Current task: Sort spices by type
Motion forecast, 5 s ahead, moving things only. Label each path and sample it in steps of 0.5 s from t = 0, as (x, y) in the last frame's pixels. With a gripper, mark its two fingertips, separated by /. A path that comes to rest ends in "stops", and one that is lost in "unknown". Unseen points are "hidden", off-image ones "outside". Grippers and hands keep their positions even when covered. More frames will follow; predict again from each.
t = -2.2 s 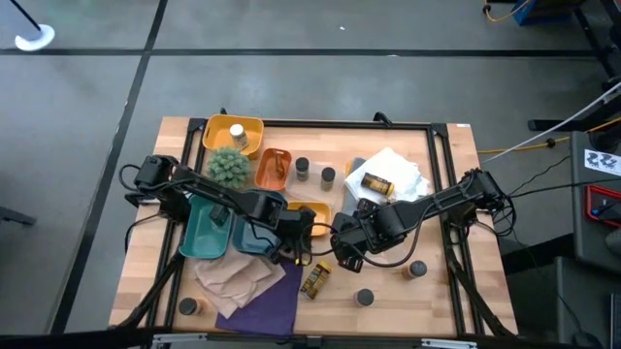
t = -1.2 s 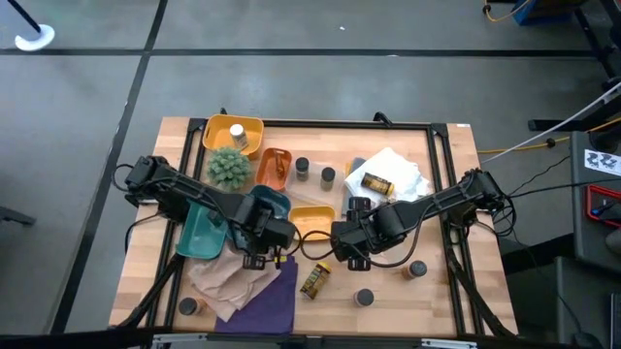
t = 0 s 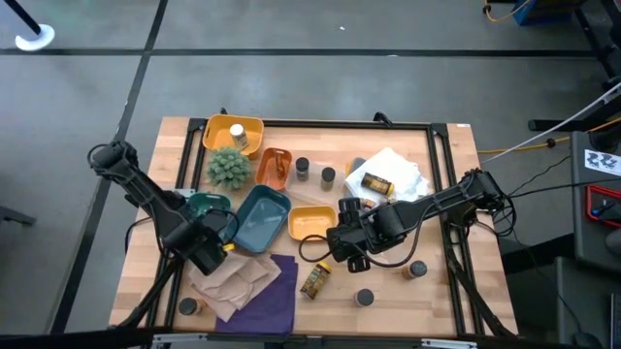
robot's left gripper: (209, 229)/(214, 235) (213, 233)/(218, 239) (212, 231)/(217, 238) (207, 230)/(214, 240) (205, 229)/(211, 239) (204, 245)/(210, 256) (202, 265)/(208, 276) (197, 263)/(205, 272) (197, 262)/(205, 271) (193, 266)/(205, 279) (187, 297)/(195, 312)

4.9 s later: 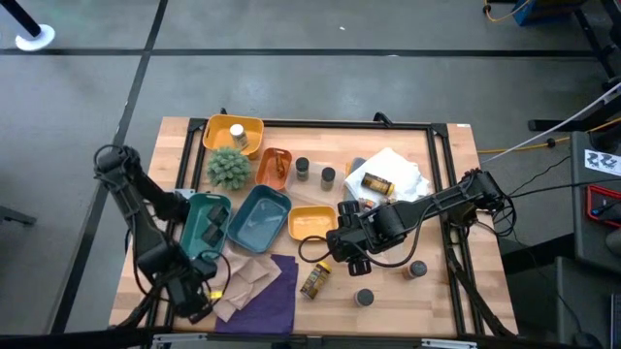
robot's left gripper: (188, 294)/(197, 309) (182, 300)/(188, 317) (182, 301)/(188, 318) (184, 300)/(191, 317) (188, 300)/(194, 317) (189, 302)/(194, 315) (190, 301)/(193, 315) (205, 293)/(208, 307) (252, 253)/(255, 266) (279, 199)/(282, 209) (290, 165)/(295, 175)
robot's right gripper: (341, 248)/(339, 231) (341, 248)/(339, 231) (341, 248)/(339, 231) (341, 248)/(339, 231) (341, 248)/(338, 231) (341, 248)/(338, 231) (341, 248)/(338, 231) (341, 248)/(339, 231) (353, 243)/(350, 226) (362, 225)/(359, 207) (356, 189)/(356, 173)

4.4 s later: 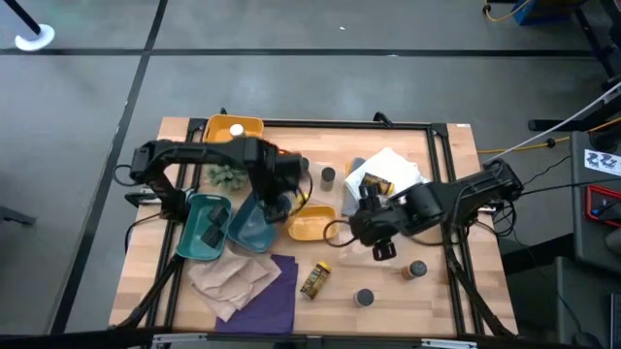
robot's left gripper: (274, 208)/(277, 219) (291, 169)/(296, 178) (291, 171)/(296, 180) (285, 176)/(291, 185) (286, 176)/(292, 184) (286, 177)/(293, 186) (287, 177)/(293, 186) (288, 175)/(296, 187) (285, 177)/(293, 189) (287, 168)/(294, 181) (289, 179)/(293, 197)
robot's right gripper: (361, 230)/(358, 213) (358, 195)/(358, 177) (352, 167)/(355, 151) (345, 168)/(347, 153) (345, 174)/(346, 160) (345, 174)/(346, 160) (345, 174)/(346, 160) (345, 174)/(347, 160) (345, 177)/(345, 163) (343, 196)/(340, 182) (345, 247)/(337, 233)

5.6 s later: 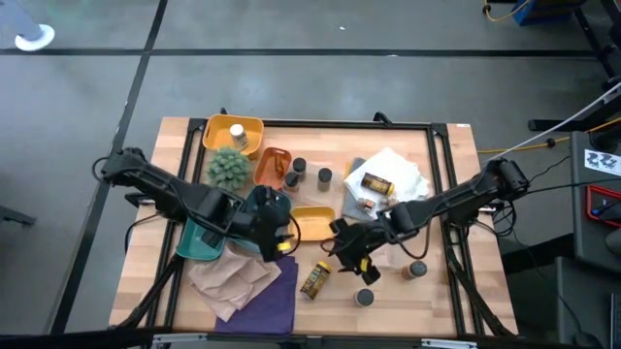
robot's left gripper: (290, 214)/(294, 234) (297, 229)/(299, 248) (298, 229)/(301, 249) (298, 229)/(301, 249) (298, 229)/(302, 248) (298, 229)/(302, 248) (297, 230)/(302, 248) (295, 233)/(302, 250) (299, 260)/(305, 277) (303, 267)/(308, 284) (302, 268)/(305, 286)
robot's right gripper: (338, 271)/(329, 256) (330, 280)/(322, 266) (326, 284)/(317, 271) (328, 276)/(320, 264) (326, 276)/(318, 264) (325, 276)/(317, 264) (327, 276)/(322, 262) (326, 275)/(322, 261) stops

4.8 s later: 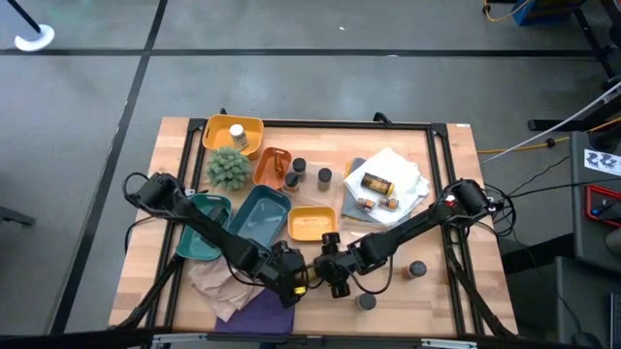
yellow-capped spice bottle: (311, 274) (310, 272) (311, 270) (313, 270) (316, 269) (319, 269) (326, 269) (338, 266) stops
robot's left gripper: (302, 268)/(306, 285) (298, 267)/(301, 284) (297, 268)/(300, 282) (298, 269)/(301, 282) (300, 270)/(303, 283) (307, 272)/(309, 285) (321, 264)/(322, 279) (334, 261)/(335, 276) stops
robot's right gripper: (322, 274)/(320, 259) (320, 275)/(318, 260) (320, 275)/(318, 260) (323, 273)/(321, 258) (327, 270)/(324, 254) (338, 265)/(335, 249) (365, 247)/(362, 230) (367, 265)/(363, 247) (366, 268)/(363, 249) (365, 275)/(360, 257) (360, 267)/(357, 250)

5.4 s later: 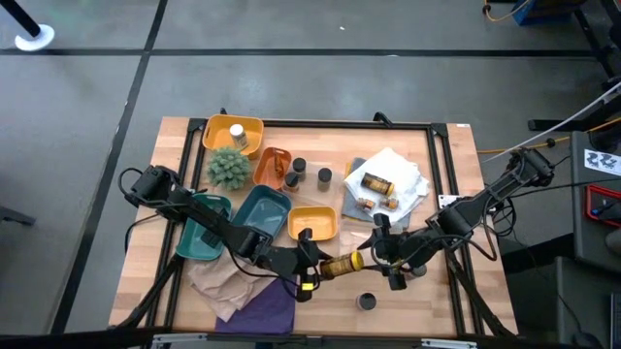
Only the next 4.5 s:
robot's right gripper: (360, 267)/(357, 249) (360, 271)/(357, 254) (358, 273)/(356, 255) (354, 274)/(353, 255) stops

